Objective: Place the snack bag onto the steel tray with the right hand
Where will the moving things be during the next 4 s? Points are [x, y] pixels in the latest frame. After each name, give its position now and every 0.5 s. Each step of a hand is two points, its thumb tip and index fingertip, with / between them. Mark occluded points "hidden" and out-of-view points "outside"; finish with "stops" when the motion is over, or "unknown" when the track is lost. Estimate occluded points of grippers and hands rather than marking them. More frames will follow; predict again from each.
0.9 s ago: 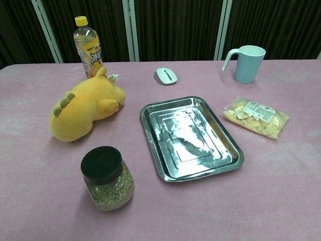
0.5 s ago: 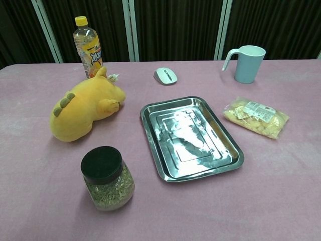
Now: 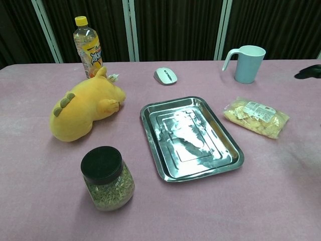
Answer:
clear bag of yellow snacks: [256, 117] [256, 117] [256, 117] [256, 117] [263, 119] [256, 107] [211, 118] [190, 128] [185, 133]
robot hand: [320, 126]/[294, 77] [268, 120]/[249, 82] [244, 122]/[230, 92] [238, 129]/[226, 100] [235, 119]/[232, 101] [221, 108]/[220, 89] [179, 117]/[181, 97] [164, 121]/[162, 102] [178, 100]/[173, 53]

